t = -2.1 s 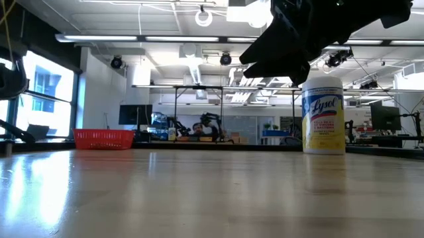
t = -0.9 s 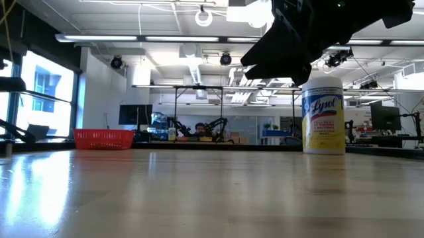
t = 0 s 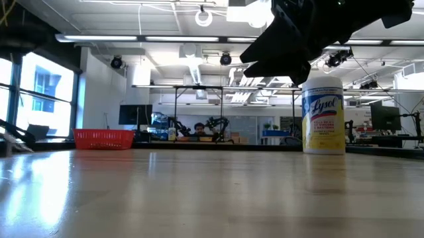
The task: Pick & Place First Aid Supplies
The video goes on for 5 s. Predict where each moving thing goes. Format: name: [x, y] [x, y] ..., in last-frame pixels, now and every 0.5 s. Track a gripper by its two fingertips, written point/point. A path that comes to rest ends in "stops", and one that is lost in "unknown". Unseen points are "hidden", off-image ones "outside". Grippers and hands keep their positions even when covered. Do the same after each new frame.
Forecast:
tan adhesive bandage: hidden hidden hidden hidden hidden hidden hidden hidden hidden [80, 84] [111, 106]
white printed packet: [12, 141] [44, 170] [44, 170] [44, 170] [38, 170] stops
robot's left gripper: outside [24, 83]/[24, 83] [24, 137]/outside outside outside outside outside outside outside [109, 70]/[109, 70] [123, 99]/[123, 99]
robot's right gripper: [241, 60]/[244, 74] [242, 52]/[244, 68] [246, 55]/[247, 69] [245, 57]/[247, 70] [245, 56]/[247, 70] [245, 56]/[247, 70] [245, 57]/[248, 71] [245, 57]/[248, 71] [245, 57]/[248, 71] [242, 60]/[245, 73] [250, 49]/[252, 65]

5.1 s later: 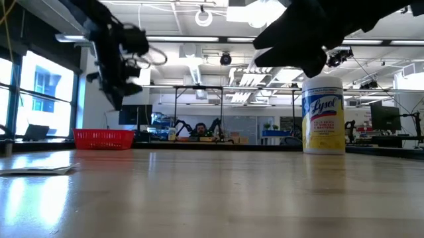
white printed packet: [36, 171] [36, 171] [36, 171] [36, 171] [37, 170] [38, 168] [50, 167] [75, 161] [129, 154] [152, 170] [153, 170]
robot's left gripper: [119, 108]/[119, 108] [121, 129]/[121, 129] [123, 122]/[128, 122] [121, 122]/[118, 120] [80, 131]/[64, 130] [85, 163]/[68, 165] [82, 182]/[74, 185] [108, 158]/[108, 158] [151, 108]/[150, 108] [152, 108]/[151, 107] [181, 146]/[176, 149]
robot's right gripper: [254, 46]/[256, 62] [270, 31]/[269, 53] [270, 31]/[270, 52] [266, 37]/[266, 56] [260, 40]/[262, 58] [259, 40]/[262, 58] [260, 41]/[262, 57] [232, 44]/[233, 63] [205, 82]/[208, 97] [201, 106]/[207, 119] [202, 106]/[207, 119]

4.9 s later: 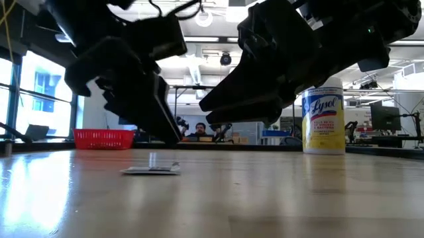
white printed packet: [152, 170] [160, 168] [169, 154] [176, 115] [178, 86] [186, 85] [188, 93] [195, 86] hidden hidden hidden
robot's left gripper: [179, 142]/[175, 145] [185, 172]/[182, 179] [176, 179]/[176, 180] [202, 115]/[202, 115] [195, 82]/[195, 82] [204, 69]/[204, 69] [197, 76]/[198, 76] [171, 86]/[171, 87] [156, 98]/[155, 99] [148, 104]/[147, 105] [138, 86]/[136, 81]
robot's right gripper: [201, 106]/[207, 119] [203, 106]/[208, 119] [204, 109]/[209, 120] [211, 111]/[217, 123] [187, 53]/[194, 88] [186, 77]/[194, 98] [193, 92]/[194, 93] [259, 72]/[259, 72] outside outside outside

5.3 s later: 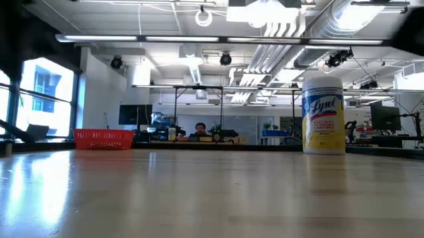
white flat packet: hidden hidden hidden [7, 175] [7, 175] [9, 173] [13, 171] [123, 119] hidden hidden hidden
robot's left gripper: [15, 78]/outside outside [60, 154]/[45, 156] [93, 107]/[82, 107] outside [37, 78]/[23, 76] [50, 70]/[40, 68] [54, 68]/[44, 66] [75, 49]/[70, 46] [86, 31]/[84, 27] [98, 32]/[98, 26]
robot's right gripper: outside [286, 3]/[284, 7] [241, 27]/[239, 30] [132, 85]/[133, 88] outside/[2, 144] [39, 201]/[52, 194] [82, 208]/[83, 206] [143, 131]/[143, 131] outside outside outside

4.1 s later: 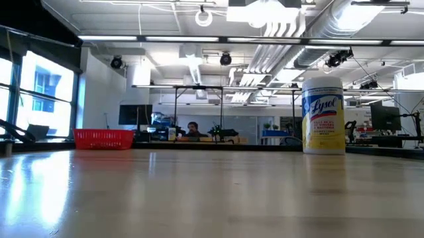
robot's left gripper: [81, 42]/[77, 40] [85, 31]/[83, 26] [107, 45]/[110, 40] [173, 74]/[174, 69] [164, 78]/[164, 75] [142, 85]/[142, 82] [131, 101]/[131, 99] [124, 86]/[124, 86] [117, 67]/[117, 67] [117, 71]/[117, 71] [117, 71]/[117, 71]
robot's right gripper: outside outside outside [336, 64]/[335, 65] [328, 43]/[328, 43] [339, 33]/[338, 33] [334, 52]/[334, 52] stops

